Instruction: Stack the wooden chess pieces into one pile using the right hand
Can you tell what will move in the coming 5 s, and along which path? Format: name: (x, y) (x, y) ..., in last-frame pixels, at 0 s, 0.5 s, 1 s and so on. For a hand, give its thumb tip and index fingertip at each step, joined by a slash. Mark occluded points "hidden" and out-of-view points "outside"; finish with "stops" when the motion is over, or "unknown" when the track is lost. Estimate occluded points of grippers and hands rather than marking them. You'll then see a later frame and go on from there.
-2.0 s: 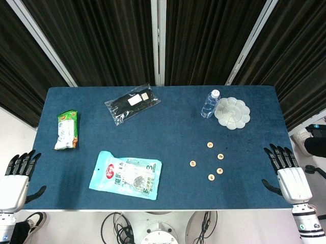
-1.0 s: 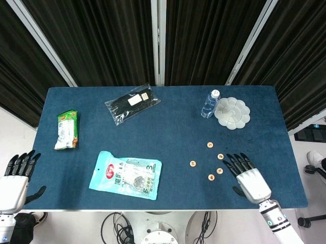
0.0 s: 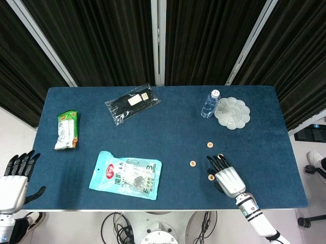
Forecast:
round wooden chess piece: (211, 177) (211, 178) (216, 174) (222, 171) stops
right robot hand: (214, 182)/(209, 172) (213, 182)/(209, 174) (218, 178)/(214, 170) (224, 174)/(221, 167) (224, 174)/(220, 167) (223, 174)/(220, 167) (222, 174)/(219, 167) (222, 174)/(218, 166) stops

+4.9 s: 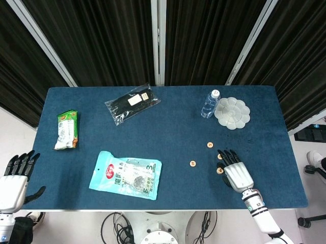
round wooden chess piece: (193, 164) (193, 164) (193, 164) (192, 163) (192, 162) (201, 161) (215, 166) (221, 169) stops
right robot hand: (223, 176)/(218, 166) (216, 171)/(211, 159) (199, 167)/(192, 154) (194, 166)/(187, 156) (194, 166)/(189, 158) (202, 164)/(198, 157) (216, 170)/(212, 162) (222, 173)/(218, 165) (222, 174)/(218, 164) (222, 174)/(217, 163) (227, 167)/(221, 151)

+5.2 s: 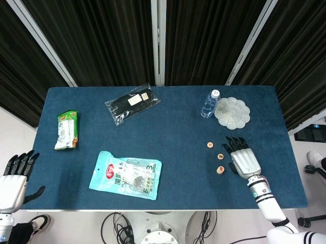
round wooden chess piece: (221, 157) (221, 157) (221, 157) (221, 157) (222, 157) (223, 160) (223, 168) stops
right robot hand: (230, 164)/(223, 145) (226, 163)/(221, 148) (224, 162)/(220, 151) (222, 161)/(219, 152) (223, 161)/(221, 153) (225, 164)/(222, 156) (224, 172)/(221, 164) (223, 173)/(219, 164) (224, 172)/(219, 164) stops

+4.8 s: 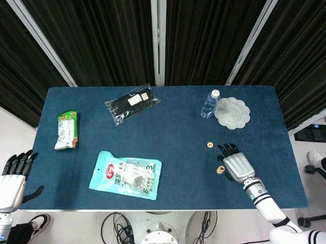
right robot hand: (225, 173)/(219, 160) (226, 171)/(221, 163) (227, 171)/(221, 164) (227, 171)/(222, 165) (228, 171)/(222, 165) (226, 161)/(218, 146) (221, 153)/(213, 134) (215, 151)/(209, 135) (213, 150)/(208, 137) stops

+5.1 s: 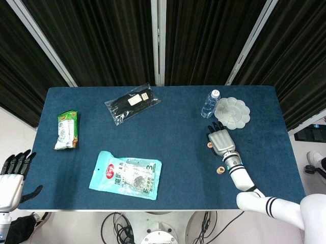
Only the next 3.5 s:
round wooden chess piece: (210, 145) (212, 144) (224, 164) (223, 168) stops
right robot hand: (212, 149)/(208, 140) (214, 148)/(210, 140) (227, 168)/(222, 159) (225, 172)/(221, 164) stops

